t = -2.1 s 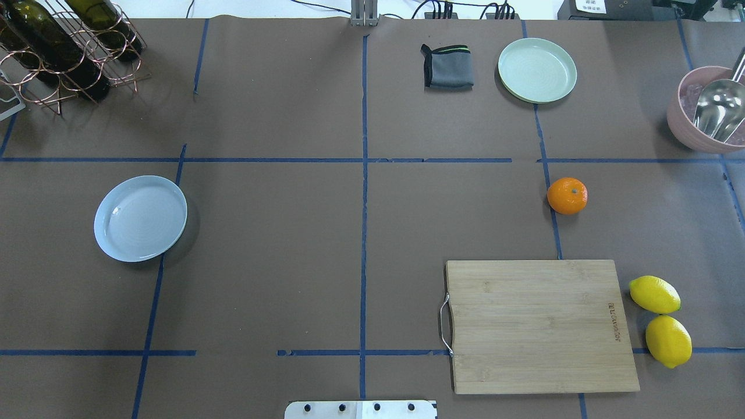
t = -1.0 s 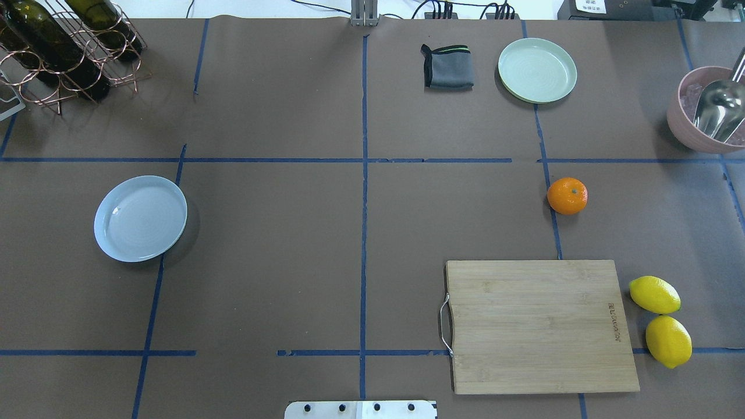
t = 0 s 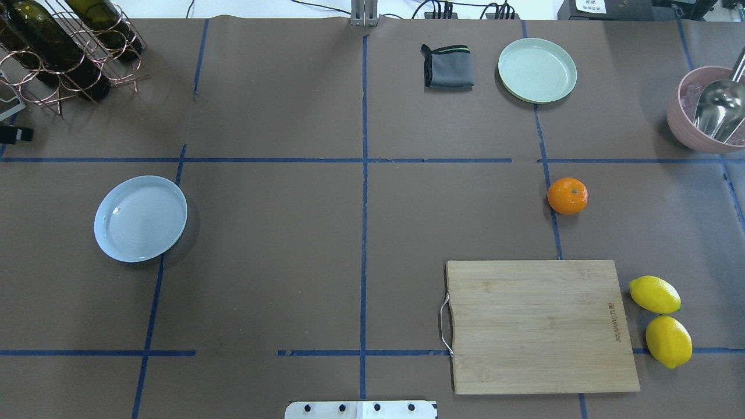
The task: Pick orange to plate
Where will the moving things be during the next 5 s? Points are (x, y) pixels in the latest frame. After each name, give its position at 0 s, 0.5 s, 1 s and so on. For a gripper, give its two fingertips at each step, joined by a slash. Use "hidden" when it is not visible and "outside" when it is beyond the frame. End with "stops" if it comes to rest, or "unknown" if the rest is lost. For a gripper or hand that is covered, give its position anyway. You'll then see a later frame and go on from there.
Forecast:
light blue plate: (141, 218) (141, 218) (141, 218) (141, 218) (154, 214) (167, 211) (201, 203) (305, 177) (357, 201) (361, 206) (362, 206)
robot's left gripper: outside/(27, 134) (55, 171)/(76, 172) (87, 202)/(106, 201) (92, 210)/(111, 209) (103, 214)/(110, 214) (121, 208)/(122, 208) (194, 177)/(195, 177) (294, 182)/(295, 182) (315, 201)/(316, 201) (319, 206)/(322, 205) (303, 199)/(331, 201)

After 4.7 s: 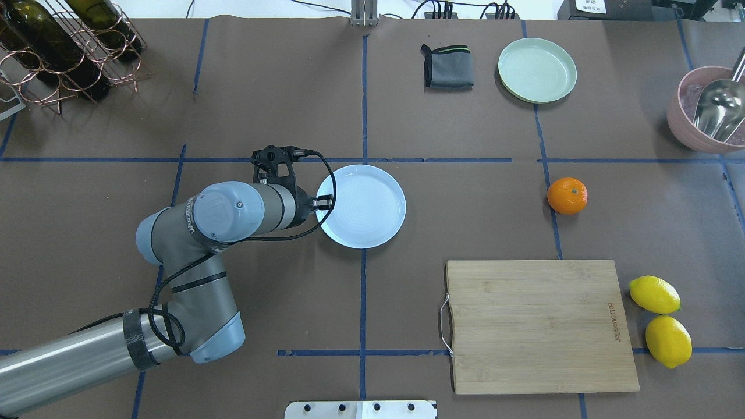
orange: (567, 196) (567, 196) (567, 196) (567, 196) (567, 196) (567, 196) (567, 196) (567, 196) (567, 196) (562, 195) (523, 187)
robot's left gripper: (319, 206)/(325, 206) (277, 186)/(317, 192) (138, 116)/(182, 134) outside outside outside outside outside stops
robot's right gripper: outside outside (736, 134)/outside (683, 129)/(723, 115) (650, 138)/(692, 124) (596, 162)/(639, 152) (562, 182)/(603, 173) (551, 188)/(591, 180) (550, 197)/(589, 188) (542, 202)/(580, 193) (504, 184)/(537, 178)

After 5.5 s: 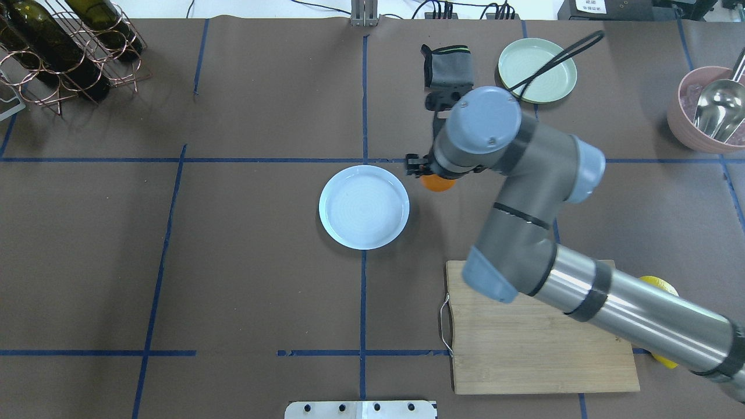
orange: (438, 172) (369, 195) (367, 204) stops
robot's right gripper: (399, 175)/(435, 174) (352, 195)/(387, 195) (351, 204)/(385, 204) (345, 202)/(386, 201) (369, 162)/(413, 159) (525, 102)/(567, 88) (737, 100)/outside outside outside outside outside

